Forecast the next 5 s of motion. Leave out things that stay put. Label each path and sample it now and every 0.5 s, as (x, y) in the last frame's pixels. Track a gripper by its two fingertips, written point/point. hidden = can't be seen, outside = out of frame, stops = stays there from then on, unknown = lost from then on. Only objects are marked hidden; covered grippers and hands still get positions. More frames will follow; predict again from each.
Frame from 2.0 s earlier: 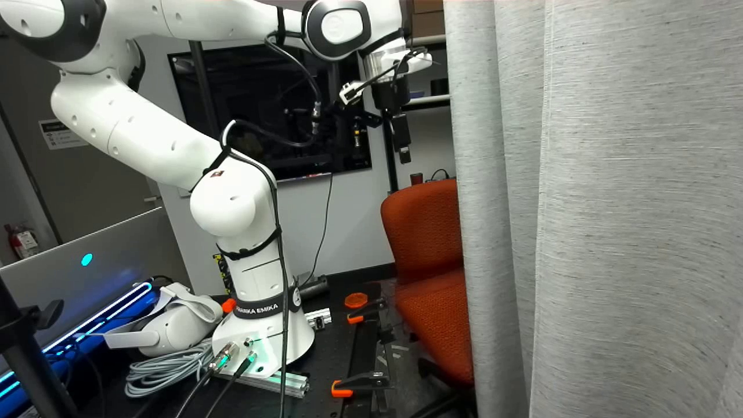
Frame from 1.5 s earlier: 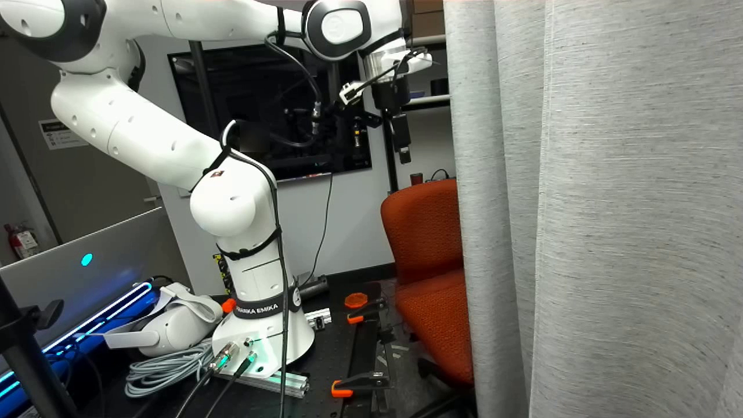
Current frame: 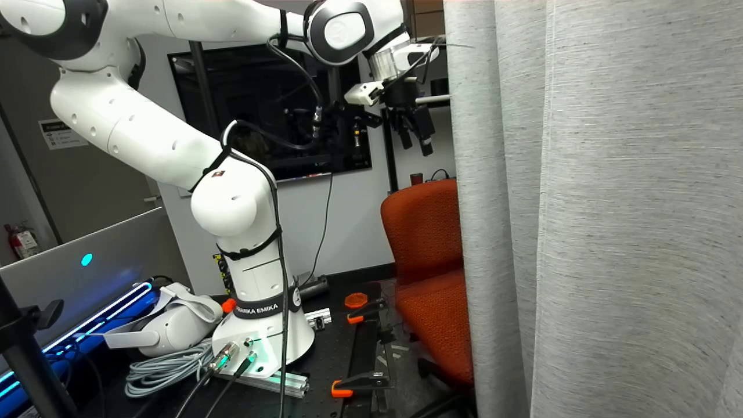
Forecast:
gripper: (428, 154)/(409, 148) (427, 154)/(409, 148) (437, 148)/(416, 145) (450, 139)/(427, 140) (458, 132)/(432, 134) (464, 127)/(435, 131) (464, 128)/(435, 131) (477, 114)/(448, 121) (494, 98)/(464, 109) (502, 85)/(472, 99) (505, 81)/(483, 92)

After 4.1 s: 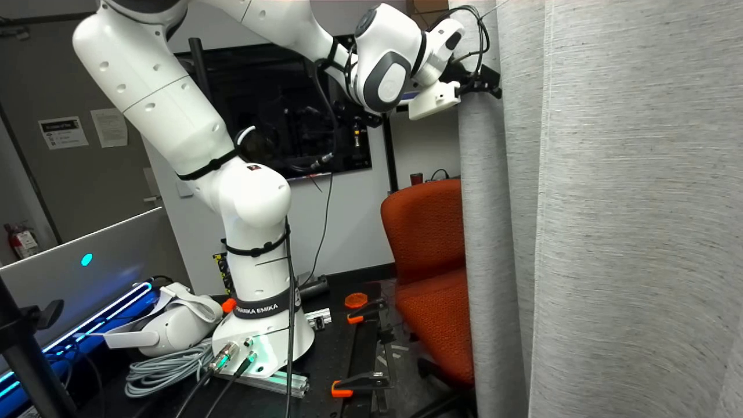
grey fabric curtain: (602, 207) (605, 207) (608, 207) (622, 208) (635, 209) (635, 212) (585, 209) (544, 206) (567, 211) (604, 211) (629, 211)
gripper: (497, 95)/(467, 106) (503, 82)/(473, 97) (505, 82)/(489, 91) (523, 61)/(522, 62) (561, 55)/(559, 56) outside outside outside outside (548, 57)/(547, 58) (564, 56)/(562, 57)

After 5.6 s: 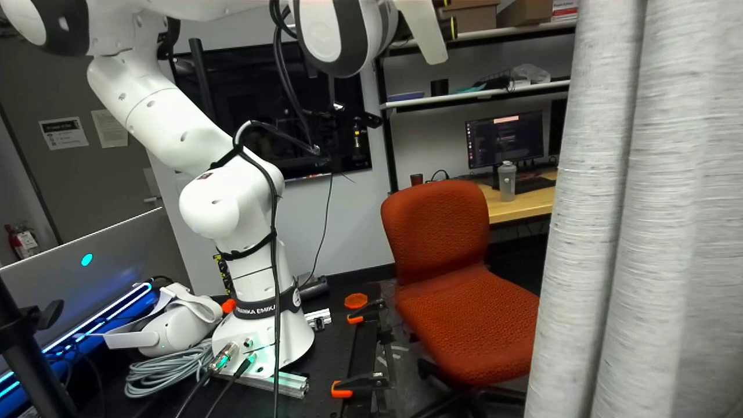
grey fabric curtain: (646, 217) (669, 212) (658, 217) (671, 237) (684, 258) (714, 217) (730, 235) (721, 238) (713, 242) (713, 252) (722, 280)

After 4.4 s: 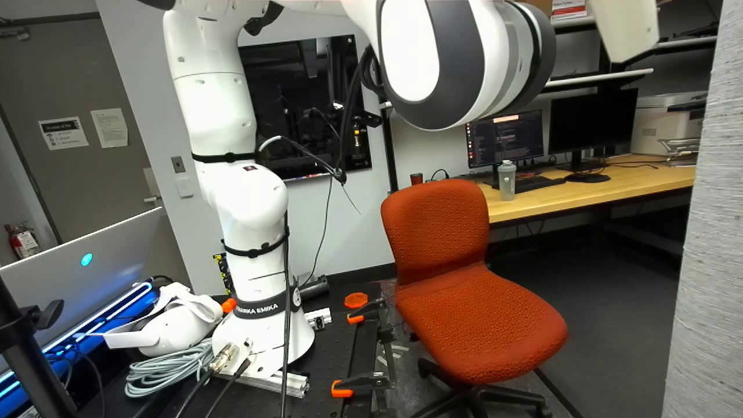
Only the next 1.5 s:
grey fabric curtain: (712, 247) (720, 272) (725, 312) (726, 316)

